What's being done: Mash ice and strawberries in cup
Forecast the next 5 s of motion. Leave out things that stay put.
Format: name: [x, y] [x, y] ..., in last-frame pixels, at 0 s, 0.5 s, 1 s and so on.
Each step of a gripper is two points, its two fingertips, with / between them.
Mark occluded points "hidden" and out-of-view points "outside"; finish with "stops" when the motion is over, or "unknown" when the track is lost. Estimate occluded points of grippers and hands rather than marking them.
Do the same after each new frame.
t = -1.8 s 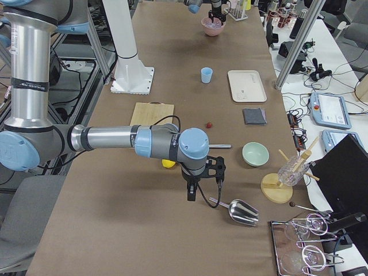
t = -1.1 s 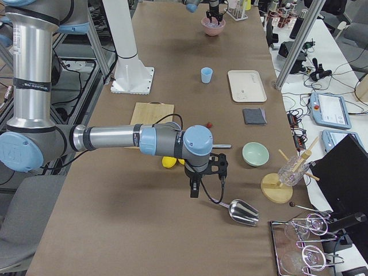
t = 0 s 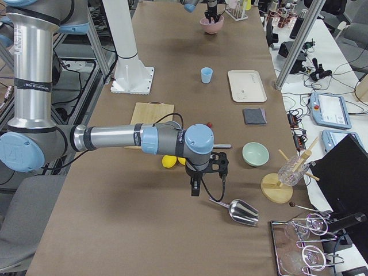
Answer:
clear ice cube: [213, 22] [212, 21] [215, 21] [222, 22] [225, 31] [220, 51] [215, 67] [212, 68] hidden hidden hidden
robot's left gripper: [210, 26]/[215, 28] [211, 27]/[214, 28] [212, 21]/[214, 23] [223, 16]/[225, 16] [223, 34]/[225, 35] [218, 58]/[219, 59] [215, 69]/[215, 70] [212, 69]/[212, 70] [212, 69]/[212, 70] [209, 62]/[210, 66] [217, 42]/[217, 47]
robot's right gripper: [195, 171]/[195, 192] [194, 171]/[194, 192] [194, 171]/[193, 192] [198, 169]/[198, 189] [194, 172]/[194, 193] [193, 175]/[192, 196] [192, 178]/[190, 199] [191, 179]/[188, 201] [190, 180]/[187, 202] [192, 179]/[189, 201] [210, 170]/[210, 190]

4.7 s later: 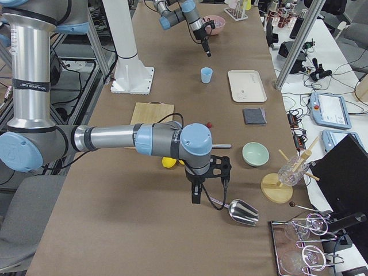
small red strawberry: [209, 125] [209, 125] [209, 125] [209, 125] [209, 125] [209, 125] [209, 125] [210, 125] [211, 118] [214, 104] [215, 88]
robot's left gripper: [210, 54]/[210, 58] [223, 33]/[223, 38] [229, 13]/[229, 19] [229, 4]/[228, 9] [229, 4]/[228, 9] [229, 5]/[228, 10] [229, 6]/[228, 11] [229, 5]/[228, 10] [229, 5]/[228, 10] [229, 5]/[228, 10] [228, 2]/[229, 6]
robot's right gripper: [199, 176]/[197, 199] [218, 158]/[219, 178] [221, 129]/[226, 144] [217, 115]/[221, 127] [211, 114]/[215, 126] [208, 120]/[213, 132] [208, 119]/[213, 130] [209, 121]/[213, 129] [211, 123]/[213, 127] [217, 108]/[219, 113] [216, 85]/[218, 89]

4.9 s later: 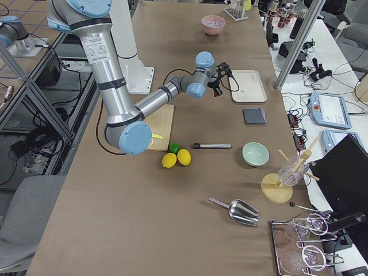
small red strawberry: [216, 94] [214, 82] [212, 75] [210, 67] [209, 69] [208, 71] hidden hidden hidden hidden hidden
robot's left gripper: [229, 2]/[229, 7] [227, 1]/[230, 6] [227, 2]/[229, 7] [226, 3]/[229, 8] [226, 2]/[229, 7] [226, 2]/[228, 7] [226, 1]/[229, 6] [227, 1]/[229, 6] [227, 4]/[228, 8] [225, 8]/[225, 12] [226, 9]/[225, 14]
robot's right gripper: [217, 91]/[219, 95] [213, 72]/[216, 75] [214, 65]/[217, 68] [211, 65]/[213, 67] [207, 66]/[210, 69] [207, 66]/[210, 70] [207, 65]/[213, 73] [218, 65]/[222, 75] [230, 87]/[230, 99] [237, 110]/[235, 122] [236, 125]/[235, 138]

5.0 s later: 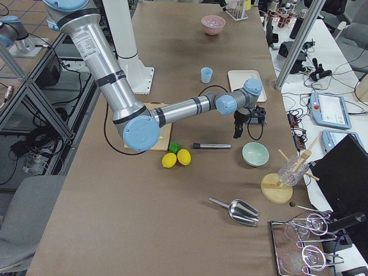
steel muddler with black tip: [212, 146] [212, 146] [212, 146] [212, 146] [212, 146] [213, 146] [215, 142] [224, 123] [232, 103] [231, 78] [224, 63]
robot's left gripper: [226, 9]/[225, 14] [226, 8]/[225, 13] [226, 9]/[226, 13] [227, 9]/[226, 14] [227, 9]/[226, 14] [226, 9]/[225, 14] [226, 9]/[225, 14] [226, 9]/[225, 14] [224, 5]/[225, 10] [221, 0]/[223, 5] outside/[219, 3]
robot's right gripper: [236, 125]/[235, 138] [230, 134]/[231, 148] [227, 135]/[228, 148] [225, 137]/[226, 151] [224, 140]/[226, 153] [224, 146]/[224, 152] [226, 143]/[226, 147] [238, 129]/[239, 133] [245, 99]/[246, 103] [237, 69]/[240, 73] [236, 50]/[239, 53]

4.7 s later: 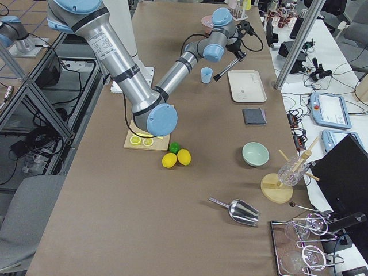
steel muddler with black tip: [229, 67] [220, 60] [211, 54] [208, 52] [211, 52] [213, 53] [211, 55] [210, 57] [210, 57] [211, 55] [212, 55]
robot's left gripper: outside/[221, 4] outside/[218, 3] outside/[216, 3] outside/[214, 4] stops
robot's right gripper: [238, 59]/[241, 62] [229, 46]/[232, 49] [216, 41]/[218, 44] [213, 44]/[216, 47] [217, 41]/[220, 44] [217, 44]/[219, 46] [214, 47]/[217, 50] [213, 48]/[215, 51] [212, 48]/[214, 50] [214, 46]/[217, 48] [215, 50]/[218, 53]

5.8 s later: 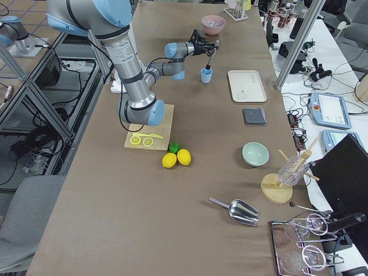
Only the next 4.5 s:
steel muddler with black tip: [213, 55] [215, 55] [211, 60] [212, 56] [215, 49] [222, 39] [237, 63] [243, 86] [230, 105] [217, 125]
robot's left gripper: [210, 1]/[214, 6] [210, 1]/[214, 6] [210, 1]/[214, 6] [211, 1]/[214, 5] [211, 1]/[214, 5] [211, 1]/[214, 5] [214, 1]/[216, 5] outside/[221, 3] stops
robot's right gripper: [216, 46]/[219, 48] [219, 45]/[222, 48] [215, 51]/[217, 54] [214, 52]/[216, 55] [218, 38]/[221, 41] [226, 29]/[228, 32] [246, 50]/[249, 53] [257, 86]/[259, 89] [243, 120]/[243, 124] [228, 131]/[228, 135]

